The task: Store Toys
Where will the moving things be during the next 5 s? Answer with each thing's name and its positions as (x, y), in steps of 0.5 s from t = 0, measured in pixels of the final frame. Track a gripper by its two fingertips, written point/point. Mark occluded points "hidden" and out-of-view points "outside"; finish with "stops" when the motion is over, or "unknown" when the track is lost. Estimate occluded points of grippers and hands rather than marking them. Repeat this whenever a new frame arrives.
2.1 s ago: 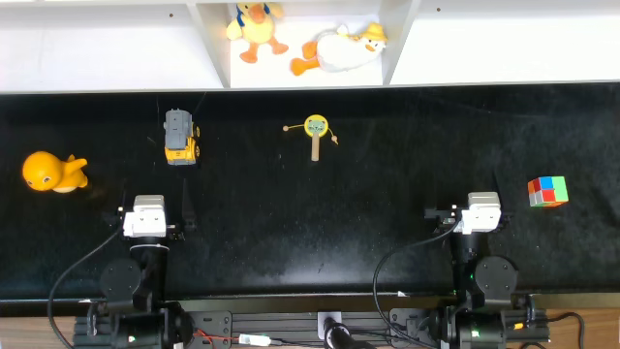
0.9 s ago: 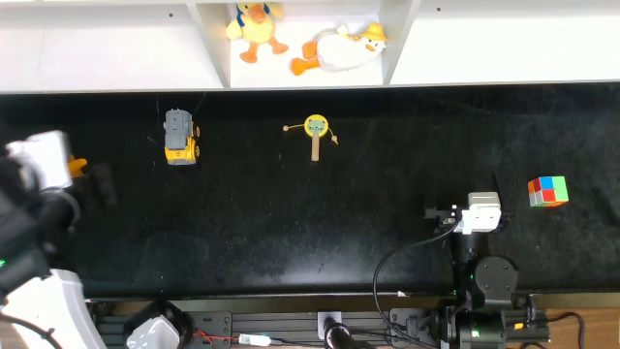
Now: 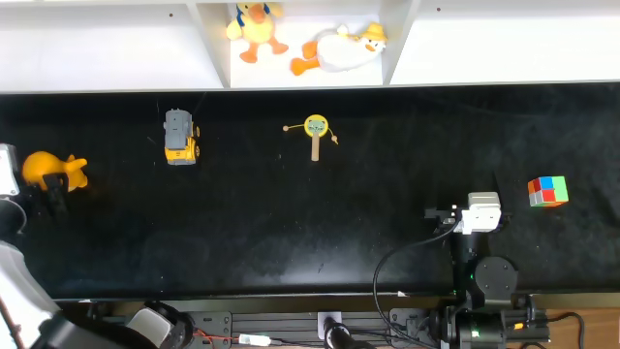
orange dinosaur toy: (53, 173) (51, 172) (53, 171) (48, 144) (34, 96) (42, 81) (50, 66) (52, 58) stops
robot's left gripper: (10, 189)/(63, 176) (17, 183)/(61, 173) (34, 170)/(46, 168) (45, 159)/(53, 157) (25, 81)/(32, 80) (36, 62)/(42, 61) (40, 62)/(45, 62) (39, 58)/(44, 57) (39, 52)/(44, 51) (22, 58)/(67, 48) (23, 63)/(74, 51)

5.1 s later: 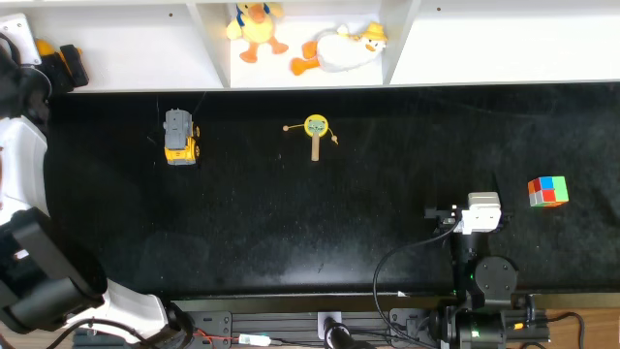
yellow and gray toy truck: (181, 138) (181, 138) (181, 138) (181, 138) (181, 138) (181, 138) (180, 137) (177, 113) (173, 90) (171, 68) (173, 59)
robot's left gripper: (23, 63)/(74, 51) (20, 67)/(72, 54) (18, 77)/(72, 64) (100, 155)/(149, 143) (156, 148)/(201, 143) (159, 147)/(198, 141) (167, 141)/(188, 138) (159, 149)/(181, 146) (151, 125)/(175, 121) (156, 70)/(179, 68) (146, 61)/(194, 56)

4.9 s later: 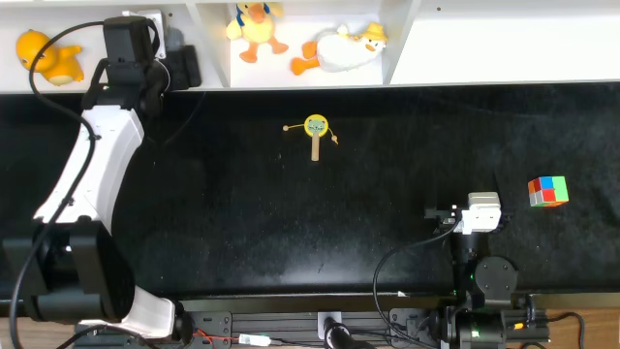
robot's left gripper: (149, 61)/(192, 55) (129, 115)/(180, 108) (131, 165)/(184, 162) (142, 179)/(195, 180) stops
robot's right gripper: (436, 174)/(492, 172) (436, 175)/(492, 172) (436, 174)/(492, 172) (436, 174)/(492, 172) (436, 174)/(492, 172) (436, 174)/(493, 172) (421, 168)/(468, 176) (353, 165)/(400, 166) (309, 167)/(354, 164) (300, 163)/(342, 160) (301, 155)/(339, 154)

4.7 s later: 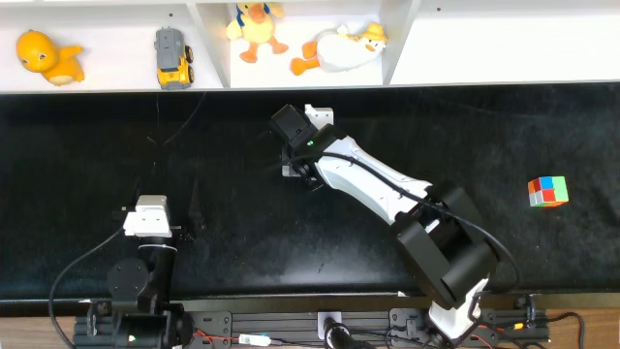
yellow rattle drum: hidden hidden hidden hidden (445, 101) (436, 71) (425, 48) stops
robot's right gripper: (300, 162)/(340, 160) (307, 153)/(333, 152) (320, 154)/(324, 154) (381, 187)/(386, 188) (446, 177)/(452, 177) (440, 86)/(446, 85) (426, 68)/(432, 66) (414, 87)/(451, 77) (439, 195)/(494, 183) (441, 175)/(498, 164) (525, 192)/(580, 198)

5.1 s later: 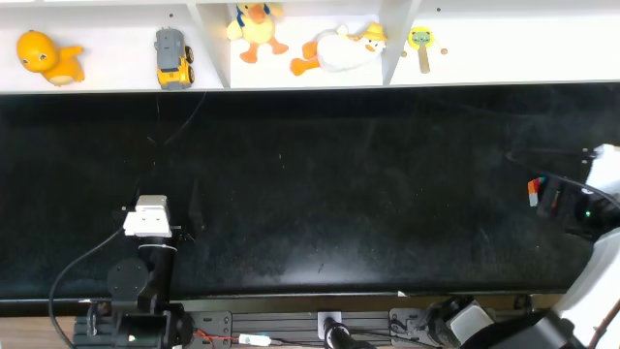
multicolored puzzle cube: (547, 191) (547, 191) (547, 191) (545, 192) (543, 186) (535, 144) (552, 80) (530, 60) (525, 57) stops
robot's right gripper: (537, 191)/(590, 198) (532, 201)/(583, 200) (534, 199)/(580, 199) (528, 189)/(566, 190) (534, 187)/(558, 189) (524, 142)/(550, 144) (543, 73)/(569, 75) (521, 50)/(546, 51) (506, 56)/(554, 58) (496, 108)/(548, 112) (437, 158)/(492, 156)

